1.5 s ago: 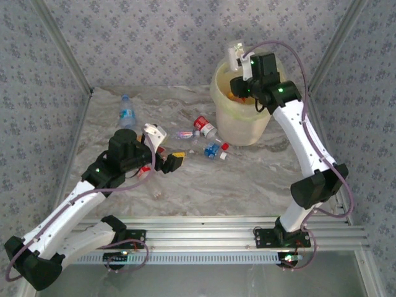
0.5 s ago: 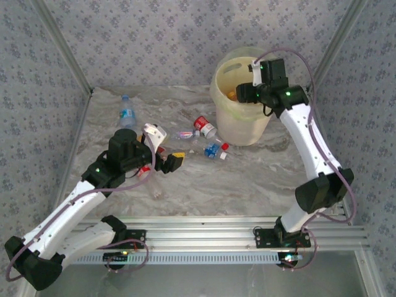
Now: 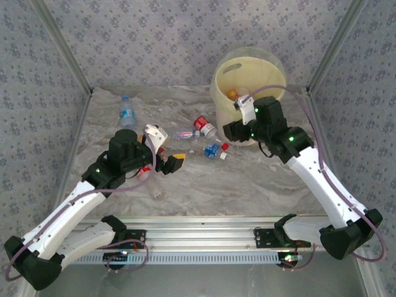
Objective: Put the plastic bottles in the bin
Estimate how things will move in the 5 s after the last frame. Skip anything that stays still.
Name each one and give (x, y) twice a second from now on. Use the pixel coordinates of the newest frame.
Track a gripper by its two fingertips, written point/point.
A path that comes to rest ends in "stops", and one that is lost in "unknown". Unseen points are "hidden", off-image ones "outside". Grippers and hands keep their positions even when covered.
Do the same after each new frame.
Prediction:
clear bottle with blue label and white cap: (209, 149) (209, 149) (209, 149) (209, 149) (207, 150) (203, 152) (202, 152) (201, 151) (200, 151) (199, 149) (202, 150)
robot's left gripper: (168, 136)/(184, 154) (170, 138)/(186, 157) (170, 138)/(186, 157) (171, 138)/(186, 157) (171, 139)/(187, 157) stops
robot's right gripper: (226, 126)/(241, 120) (212, 152)/(225, 144) (207, 155)/(219, 147) (207, 155)/(218, 145) (206, 157)/(216, 148) (206, 161)/(216, 152) (206, 161)/(216, 152) (206, 160)/(215, 152) (204, 161)/(214, 152) (199, 162)/(210, 153) (202, 165)/(211, 157)

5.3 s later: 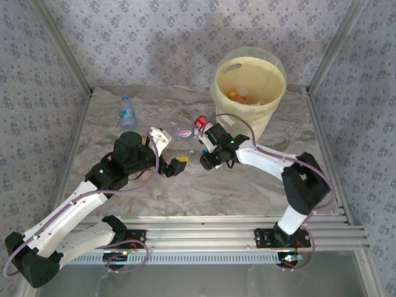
clear bottle with blue label and white cap: (205, 150) (210, 135) (226, 97) (243, 74) (246, 77) hidden hidden hidden (236, 95) stops
robot's right gripper: (205, 162)/(216, 155) (209, 151)/(220, 144) (220, 112)/(234, 106) (239, 84)/(254, 81) (240, 91)/(254, 90) (237, 96)/(254, 94) (242, 94)/(261, 92) (232, 117)/(250, 112) (221, 149)/(235, 143) (220, 155)/(231, 150) (219, 152)/(229, 145)

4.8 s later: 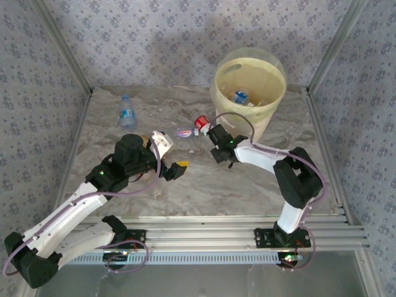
bottle with red and white label: (205, 127) (205, 127) (205, 127) (202, 123) (196, 108) (205, 80) (238, 62) (247, 66) (250, 79) (255, 87) (255, 88)
robot's left gripper: (172, 143)/(187, 162) (172, 142)/(187, 162) (172, 142)/(187, 162) (172, 142)/(187, 162) (168, 138)/(184, 158) (164, 137)/(181, 156) (165, 137)/(182, 156) (165, 138)/(183, 156) (165, 138)/(183, 156) (165, 139)/(182, 159) (161, 136)/(179, 155)
robot's right gripper: (219, 154)/(230, 148) (217, 148)/(227, 141) (218, 147)/(225, 142) (216, 147)/(221, 143) (208, 133)/(214, 129) (215, 112)/(222, 108) (245, 92)/(253, 90) (250, 93)/(258, 92) (247, 91)/(261, 90) (237, 95)/(253, 91) (215, 142)/(229, 135)

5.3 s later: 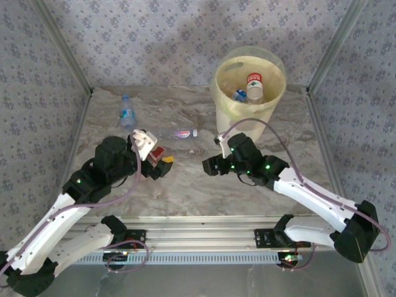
cola bottle with red label and red cap: (147, 177) (147, 177) (147, 177) (147, 177) (147, 177) (147, 175) (149, 173) (154, 169) (162, 162) (171, 156) (194, 126)
amber tea bottle with red label: (150, 148) (150, 148) (150, 148) (150, 148) (150, 148) (150, 148) (150, 147) (151, 145) (156, 141) (160, 136) (160, 136)
robot's left gripper: (152, 139)/(171, 157) (136, 146)/(156, 166) (130, 150)/(150, 171) (138, 147)/(157, 168) (140, 146)/(159, 167) (139, 145)/(158, 164) (140, 144)/(159, 163) (141, 144)/(159, 163) (140, 143)/(159, 161) (143, 140)/(162, 157) (156, 119)/(173, 133)
robot's right gripper: (204, 163)/(217, 157) (176, 180)/(191, 174) (151, 185)/(168, 177) (144, 193)/(162, 184) (147, 194)/(163, 184) (154, 192)/(168, 182) (159, 189)/(170, 181) (168, 184)/(179, 177) (178, 179)/(189, 173) (183, 176)/(194, 169) (203, 154)/(216, 147)

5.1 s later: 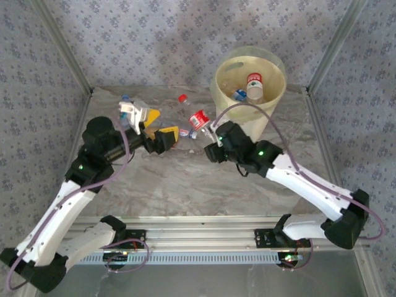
cola bottle with red label and red cap: (199, 119) (241, 76) (242, 71) (243, 69) (243, 73) (244, 76) (244, 78) stops
robot's left gripper: (160, 114)/(177, 128) (179, 112)/(193, 126) (182, 119)/(195, 134) (183, 123)/(196, 139) (182, 123)/(196, 139) (181, 123)/(196, 139) (171, 119)/(188, 135) (162, 116)/(180, 134) (167, 118)/(184, 137) (172, 121)/(188, 140) (175, 124)/(191, 142)
robot's right gripper: (209, 148)/(223, 141) (244, 109)/(260, 105) (247, 92)/(262, 89) (247, 96)/(262, 93) (245, 95)/(264, 92) (246, 89)/(267, 87) (220, 109)/(238, 103) (193, 132)/(208, 123) (186, 136)/(199, 126) (185, 140)/(196, 128) (183, 138)/(195, 125)

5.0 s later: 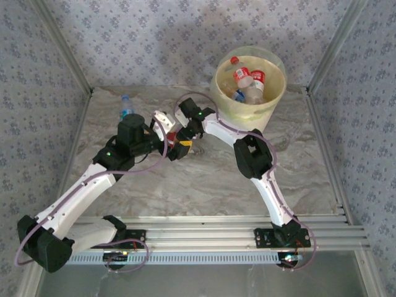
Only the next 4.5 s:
clear bottle with purple label: (178, 131) (178, 130) (178, 127) (178, 120) (181, 108) (202, 85) (219, 76) (226, 77) (232, 79) (230, 80)
robot's left gripper: (175, 124)/(191, 142) (175, 124)/(191, 142) (175, 125)/(190, 143) (174, 124)/(189, 142) (168, 118)/(185, 136) stops
robot's right gripper: (183, 138)/(195, 125) (181, 139)/(191, 129) (183, 141)/(190, 133) (187, 136)/(195, 130) (185, 125)/(195, 118) (201, 106)/(213, 99) (228, 83)/(241, 79) (230, 88)/(243, 84) (230, 88)/(247, 83) (229, 87)/(246, 83)

